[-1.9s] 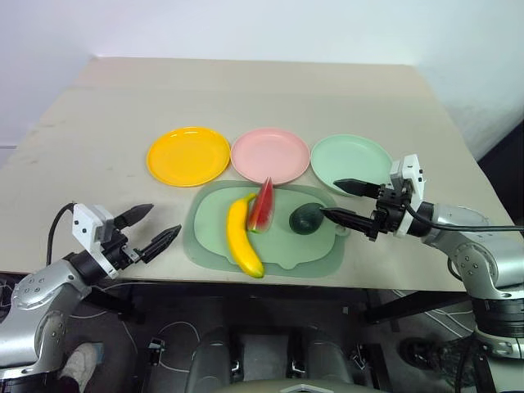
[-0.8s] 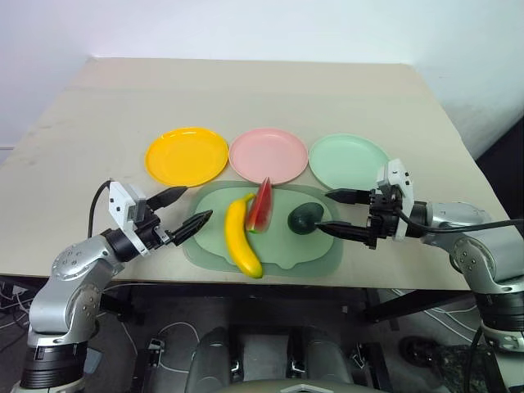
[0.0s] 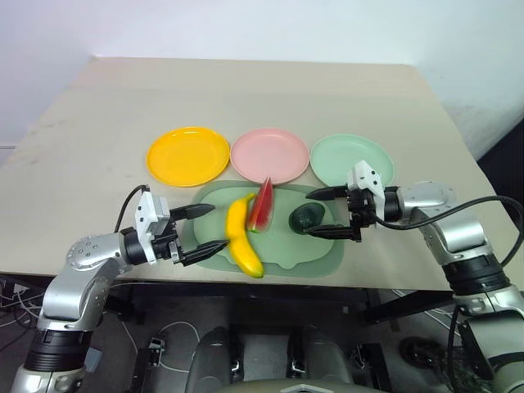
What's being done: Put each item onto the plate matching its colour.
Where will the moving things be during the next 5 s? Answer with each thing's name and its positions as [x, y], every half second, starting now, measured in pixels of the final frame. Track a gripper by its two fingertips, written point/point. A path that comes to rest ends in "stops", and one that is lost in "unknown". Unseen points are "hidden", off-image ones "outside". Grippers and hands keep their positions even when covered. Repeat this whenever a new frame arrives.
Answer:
dark green avocado: [306, 219] [308, 216] [312, 208] [321, 166] [339, 157] [355, 156] stops
left gripper: [215, 207]/[229, 241] [216, 207]/[230, 241] [215, 206]/[230, 241] [211, 199]/[227, 232] [206, 194]/[224, 226] [202, 192]/[222, 223] stops
right gripper: [305, 196]/[303, 231] [298, 200]/[304, 234] [296, 196]/[303, 224] [312, 155]/[305, 177] [331, 149]/[321, 162] [350, 160]/[338, 155] [298, 180]/[289, 179] [256, 195]/[247, 194] [256, 205]/[244, 207] [260, 206]/[243, 215] [261, 206]/[245, 217]

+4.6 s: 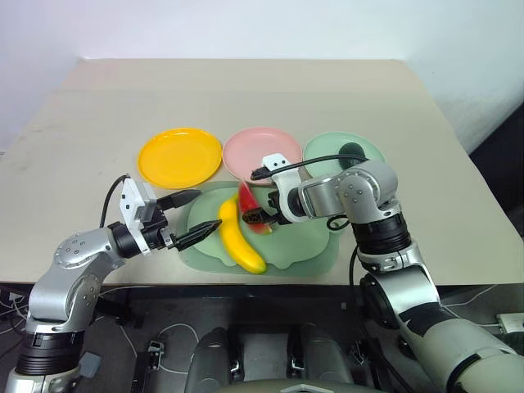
red watermelon slice: [253, 210] [254, 210] [255, 211] [254, 182] [251, 146] [244, 156] [242, 156] [239, 157] [243, 158] [247, 158] [247, 158]
left gripper: [202, 192]/[222, 220] [201, 192]/[221, 221] [201, 192]/[221, 221] [200, 192]/[221, 221] [199, 192]/[220, 220] [194, 198]/[215, 225] [195, 192]/[218, 220] [200, 189]/[225, 213] [202, 185]/[229, 206] [219, 203]/[247, 218] [231, 213]/[259, 219]
right gripper: [261, 205]/[242, 216] [261, 206]/[246, 218] [261, 207]/[250, 219] [259, 181]/[247, 191] [255, 148]/[243, 155] [250, 156]/[237, 165] [264, 139]/[242, 150] [296, 135]/[272, 155] [307, 163]/[289, 196] [311, 171]/[296, 207] [314, 167]/[300, 203]

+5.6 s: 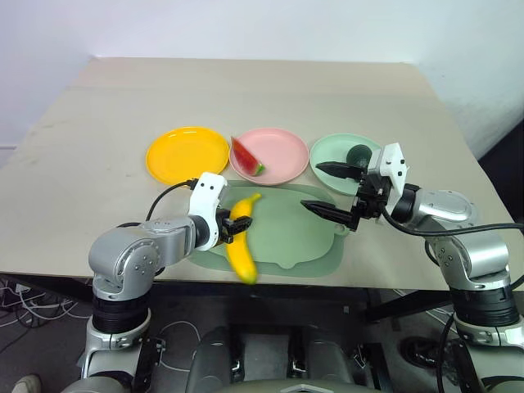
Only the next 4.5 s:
yellow banana: [240, 238] [209, 215] [173, 183] [175, 161] [180, 153] [176, 160] [165, 165] [159, 167] stops
yellow plate: [187, 156] [187, 156] [187, 156] [185, 150] [168, 156] [171, 157] [178, 158] stops
left gripper: [238, 219]/[252, 219] [209, 198]/[220, 196] [169, 168]/[180, 166] [172, 147]/[182, 143] [178, 142]/[187, 136] [172, 147]/[182, 142] [156, 141]/[180, 138] [148, 146]/[181, 151] [149, 165]/[180, 181] [151, 178]/[181, 200]

